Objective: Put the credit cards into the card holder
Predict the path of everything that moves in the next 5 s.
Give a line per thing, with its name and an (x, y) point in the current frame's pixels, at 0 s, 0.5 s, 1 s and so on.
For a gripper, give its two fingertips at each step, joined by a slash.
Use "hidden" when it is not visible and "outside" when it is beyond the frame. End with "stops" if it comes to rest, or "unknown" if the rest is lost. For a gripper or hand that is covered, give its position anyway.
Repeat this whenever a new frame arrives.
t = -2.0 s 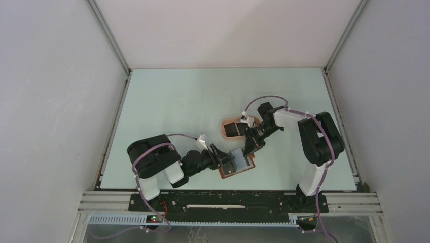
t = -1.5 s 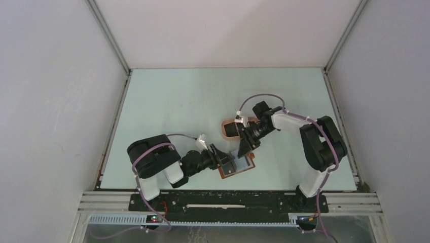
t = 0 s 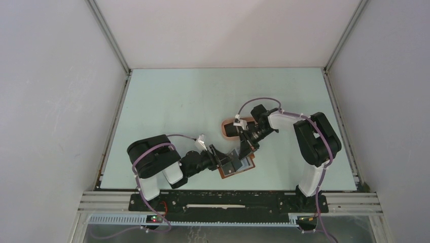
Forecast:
robot's left gripper: (229, 159)/(233, 157) (229, 159)/(233, 157) (229, 159)/(233, 157) (228, 159)/(233, 157) (228, 159)/(233, 157) (228, 159)/(233, 156) (228, 159)/(234, 156) (228, 159)/(234, 156) (225, 160)/(230, 157) (224, 161)/(225, 160) (223, 160)/(224, 160)

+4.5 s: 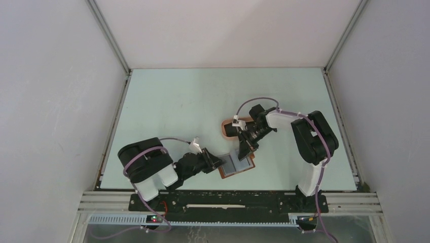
robot's left gripper: (224, 161)/(225, 160) (223, 160)/(224, 159) (214, 157)/(217, 157) (188, 133)/(204, 135) (187, 129)/(203, 130) (199, 132)/(211, 132) (213, 130)/(220, 129) (215, 130)/(221, 129) (216, 126)/(221, 126) (216, 126)/(221, 126) (214, 122)/(222, 123)
robot's right gripper: (239, 159)/(239, 159) (232, 156)/(233, 155) (240, 153)/(241, 152) (240, 115)/(245, 106) (232, 127)/(239, 125) (230, 128)/(238, 126) (228, 128)/(235, 127) (226, 128)/(231, 129) (226, 128)/(229, 129) (228, 132)/(228, 132) (235, 126)/(235, 126)

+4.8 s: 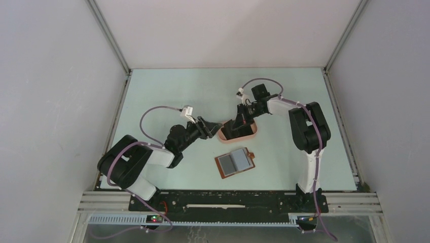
black credit card: (230, 129) (232, 126) (232, 124) (231, 123) (225, 118) (213, 119) (213, 130) (224, 137) (232, 142) stops
robot's left gripper: (215, 124)/(221, 124) (218, 126)/(225, 126) (224, 124)/(228, 122) (229, 122)/(229, 122) (223, 118)/(223, 118) (209, 115)/(209, 115) (209, 126)/(209, 126) (222, 136)/(222, 136) (229, 140)/(229, 140) (231, 137)/(231, 137) (233, 139)/(233, 139)
robot's right gripper: (233, 129)/(233, 129) (235, 124)/(235, 124) (233, 123)/(233, 123) (232, 123)/(233, 124) (242, 115)/(243, 113) (252, 125)/(254, 117) (253, 133)/(253, 122) (248, 132)/(247, 125) (241, 136)/(241, 130) (236, 140)/(236, 136) (237, 136)/(237, 135)

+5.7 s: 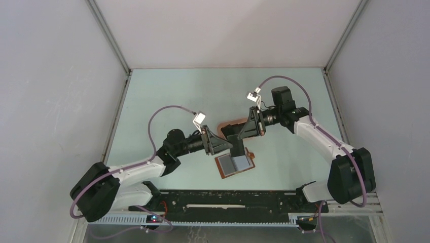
black credit card: (236, 146) (239, 153) (238, 150) (237, 153) (238, 155) (237, 158) (237, 161) stops
robot's left gripper: (231, 143)/(232, 145) (216, 153)/(218, 154) (219, 159)/(221, 159) (224, 161)/(225, 161) stops
robot's right gripper: (238, 137)/(238, 137) (242, 147)/(242, 147) (240, 142)/(240, 142) (240, 145)/(240, 145) (240, 148)/(240, 148) (240, 150)/(240, 150) (240, 153)/(240, 153) stops

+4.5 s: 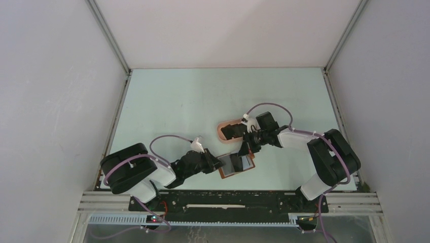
robot's left gripper: (224, 163)/(224, 163) (224, 163)/(224, 163) (224, 163)/(224, 163) (225, 163)/(225, 163) (225, 163)/(225, 163) (224, 163)/(226, 163) (221, 163)/(224, 162) (215, 164)/(220, 163) (213, 165)/(218, 164) stops

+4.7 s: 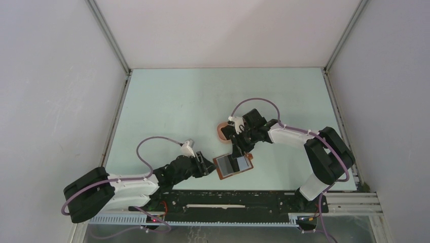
robot's left gripper: (211, 167)/(216, 166) (214, 168)/(219, 167) (218, 169)/(222, 168) (219, 168)/(223, 167) (219, 168)/(223, 167) (220, 168)/(223, 167) (221, 168)/(224, 167) (218, 162)/(222, 161) (201, 148)/(209, 149) (201, 154)/(211, 154) (202, 159)/(213, 158)
robot's right gripper: (233, 157)/(237, 154) (232, 159)/(236, 156) (229, 161)/(233, 159) (228, 163)/(232, 161) (231, 161)/(234, 159) (230, 164)/(233, 161) (230, 163)/(234, 161) (239, 149)/(240, 142) (253, 165)/(247, 150) (260, 160)/(254, 147) (261, 159)/(257, 151)

